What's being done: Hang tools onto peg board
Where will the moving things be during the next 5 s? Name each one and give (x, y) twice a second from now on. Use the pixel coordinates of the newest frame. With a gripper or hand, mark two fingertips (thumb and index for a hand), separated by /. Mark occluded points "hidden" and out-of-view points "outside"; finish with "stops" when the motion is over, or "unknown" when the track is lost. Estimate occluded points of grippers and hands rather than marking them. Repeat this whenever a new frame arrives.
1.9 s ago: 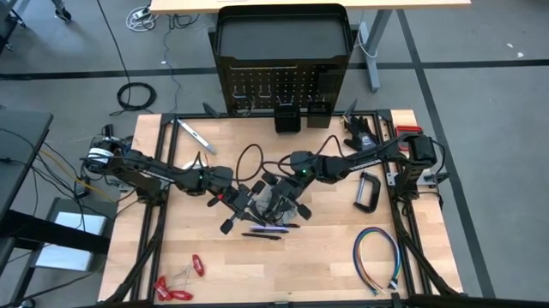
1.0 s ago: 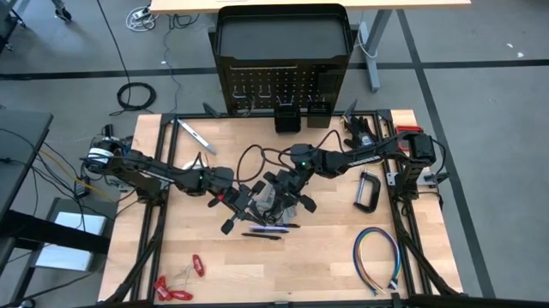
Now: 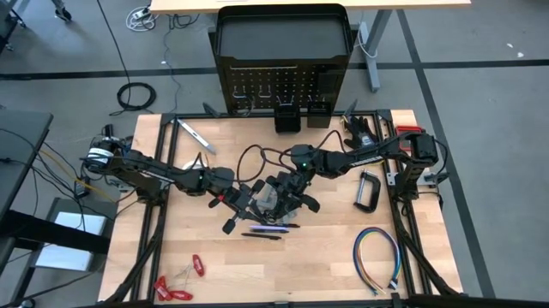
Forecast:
black-framed safety glasses: (273, 215) (273, 213) (273, 211) (273, 209) (274, 204) (276, 200) (277, 195) (277, 189) (278, 183) (278, 181) (280, 173)
robot's left gripper: (267, 222)/(267, 222) (267, 221)/(267, 221) (267, 221)/(267, 221) (267, 223)/(266, 223) (267, 222)/(267, 222) (270, 216)/(270, 217) (277, 200)/(277, 200) (278, 197)/(278, 197) (278, 195)/(278, 195) (278, 194)/(278, 195) (279, 187)/(279, 187)
robot's right gripper: (278, 220)/(275, 218) (274, 213)/(270, 209) (278, 212)/(273, 207) (270, 209)/(265, 203) (266, 209)/(262, 204) (282, 204)/(279, 198) (284, 169)/(285, 166) (261, 175)/(261, 174) (269, 172)/(269, 171) (262, 174)/(262, 174) (272, 170)/(272, 170)

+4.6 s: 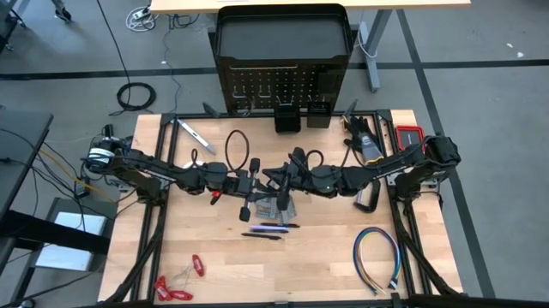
black-framed safety glasses: (278, 181) (280, 171) (280, 173) (279, 171) (279, 170) (279, 172) (280, 172) (280, 168) (280, 175) stops
robot's left gripper: (279, 193)/(279, 193) (279, 187)/(279, 187) (279, 186)/(279, 186) (279, 182)/(279, 182) (279, 180)/(279, 180) (279, 180)/(279, 180) (279, 182)/(279, 183) (279, 180)/(279, 181) (276, 191)/(276, 191) (276, 187)/(275, 187) (276, 183)/(275, 185)
robot's right gripper: (263, 174)/(264, 173) (271, 170)/(272, 170) (268, 172)/(268, 172) (272, 168)/(272, 168) (268, 174)/(268, 173) (266, 179)/(266, 179) (265, 184)/(265, 183) (283, 182)/(283, 180) (274, 191)/(276, 182) (267, 191)/(268, 185) (268, 191)/(268, 188)

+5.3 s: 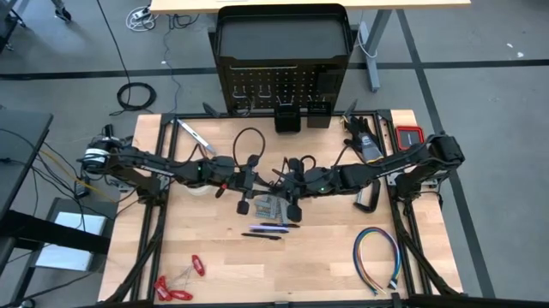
black-framed safety glasses: (280, 175) (279, 183) (277, 186) (272, 175) (263, 152) (264, 121) (262, 107) (261, 103) stops
robot's left gripper: (274, 185)/(273, 190) (273, 186)/(272, 193) (274, 184)/(273, 190) (261, 186)/(259, 192) (242, 157)/(243, 163) (237, 152)/(239, 159) stops
robot's right gripper: (270, 197)/(270, 195) (271, 209)/(271, 207) (270, 208)/(270, 206) (268, 196)/(268, 195) (255, 165)/(255, 163) (256, 124)/(256, 123) (259, 103)/(260, 103) (262, 97)/(263, 97) (255, 101)/(256, 100) (259, 93)/(260, 93) (261, 89)/(263, 89)

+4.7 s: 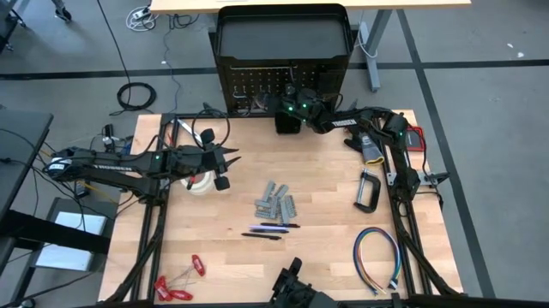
robot's left gripper: (238, 149)/(240, 156) (238, 149)/(240, 156) (238, 148)/(240, 155) (237, 148)/(239, 154) (237, 148)/(239, 154) (237, 148)/(239, 154) (242, 148)/(244, 153) (266, 134)/(266, 134) (270, 114)/(270, 114) (268, 105)/(268, 105) (265, 102)/(265, 102)
robot's right gripper: (260, 92)/(260, 92) (262, 88)/(264, 88) (261, 91)/(264, 91) (263, 94)/(268, 92) (265, 98)/(271, 95) (269, 100)/(276, 96) (268, 119)/(274, 113) (284, 158)/(289, 148) (294, 171)/(299, 161) stops

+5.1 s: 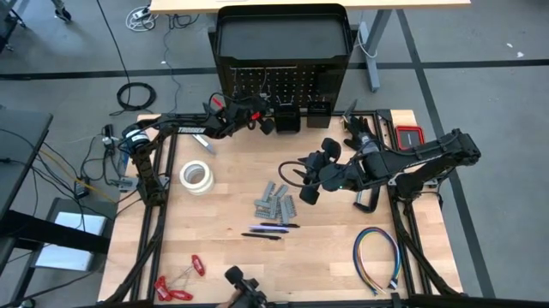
hand on the left: (231, 305)/(238, 292) (238, 305)/(236, 295) (226, 306)/(225, 299) (221, 305)/(223, 294) (227, 305)/(227, 294) (223, 304)/(223, 292) (215, 304)/(219, 288) (214, 303)/(219, 287) (213, 302)/(219, 286) (215, 301)/(222, 285) (219, 302)/(226, 287)
robot's left gripper: (265, 102)/(265, 102) (264, 109)/(265, 110) (259, 108)/(261, 110) (254, 107)/(256, 110) (266, 113)/(267, 116) (260, 105)/(261, 108) (254, 101)/(256, 104) (263, 101)/(265, 104) (249, 94)/(251, 97) (254, 98)/(256, 101) (258, 102)/(260, 105)
robot's right gripper: (295, 172)/(299, 162) (294, 169)/(298, 159) (293, 164)/(298, 154) (295, 164)/(300, 155) (293, 160)/(298, 150) stops

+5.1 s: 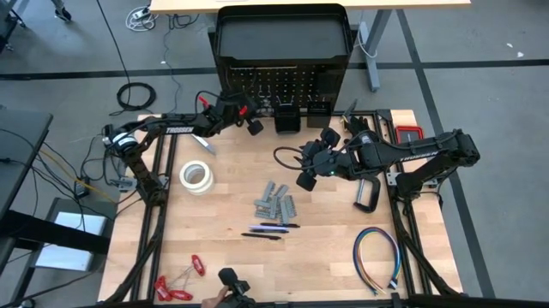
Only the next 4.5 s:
hand on the left: (220, 302)/(226, 287) (222, 302)/(229, 287) (223, 302)/(230, 288) (225, 303)/(232, 289) (227, 303)/(233, 290) (226, 302)/(234, 287) (230, 304)/(237, 292) outside outside outside
robot's left gripper: (259, 102)/(260, 105) (260, 100)/(262, 103) (254, 98)/(256, 100) (262, 104)/(263, 107) (263, 105)/(264, 108) (260, 103)/(262, 105) (263, 106)/(265, 108) (260, 113)/(261, 116) (232, 131)/(233, 134) (230, 146)/(232, 150)
robot's right gripper: (295, 158)/(300, 149) (295, 159)/(300, 149) (295, 158)/(300, 149) (294, 156)/(299, 147) (294, 155)/(299, 146) (293, 155)/(298, 146) (293, 146)/(299, 137) (291, 140)/(297, 132) (270, 151)/(276, 143) (253, 124)/(272, 113)

